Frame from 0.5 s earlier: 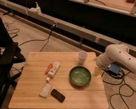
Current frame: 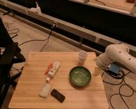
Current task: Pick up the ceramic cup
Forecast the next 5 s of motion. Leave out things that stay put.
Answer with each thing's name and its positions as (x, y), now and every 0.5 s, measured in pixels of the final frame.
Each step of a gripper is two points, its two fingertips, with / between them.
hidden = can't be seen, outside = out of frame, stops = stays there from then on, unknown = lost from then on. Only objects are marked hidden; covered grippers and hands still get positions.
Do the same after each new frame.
robot's right gripper: (94, 76)/(94, 62) (94, 76)/(94, 62) (94, 76)/(94, 62) (94, 76)/(94, 62) (95, 75)/(95, 61) (93, 70)/(92, 57) (86, 65)/(85, 52) (82, 66)/(80, 54) (82, 66)/(81, 55) (82, 63)/(82, 58) (82, 58)/(82, 57)

